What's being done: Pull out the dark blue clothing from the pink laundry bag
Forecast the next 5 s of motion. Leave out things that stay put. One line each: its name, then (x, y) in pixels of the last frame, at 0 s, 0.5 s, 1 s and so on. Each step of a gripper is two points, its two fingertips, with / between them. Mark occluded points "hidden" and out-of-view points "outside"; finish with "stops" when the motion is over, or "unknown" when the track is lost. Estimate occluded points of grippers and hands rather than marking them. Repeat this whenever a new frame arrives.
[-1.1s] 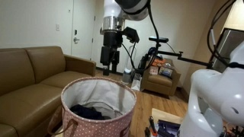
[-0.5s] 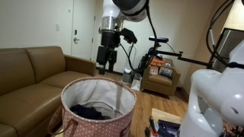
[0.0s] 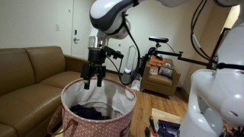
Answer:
dark blue clothing: (87, 116) (87, 116) (87, 116) (87, 116) (87, 117) (87, 117) (87, 116) (90, 115) (95, 112) (103, 102) (108, 85)
gripper: (99, 86)/(88, 89) (95, 104)/(83, 110) (95, 109)/(83, 116) (93, 110)/(82, 117) (99, 120)/(88, 129) (97, 125)/(90, 130) (94, 126)/(93, 127) (99, 116)/(98, 117) (105, 105)/(104, 105) (111, 90)/(110, 91) (115, 71)/(114, 71)

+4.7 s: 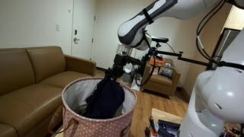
dark blue clothing: (105, 99) (109, 78) (115, 69) (121, 67) (116, 76) (110, 87) (108, 94) (107, 101) hidden hidden hidden
gripper: (113, 84)/(112, 84) (117, 64)/(116, 64) (127, 49)/(126, 49) (130, 56)/(129, 55) (121, 67)/(120, 67) (113, 80)/(113, 80) (113, 91)/(112, 91) (110, 94)/(109, 95) (111, 97)/(109, 97) (113, 94)/(109, 96) (114, 85)/(108, 87)

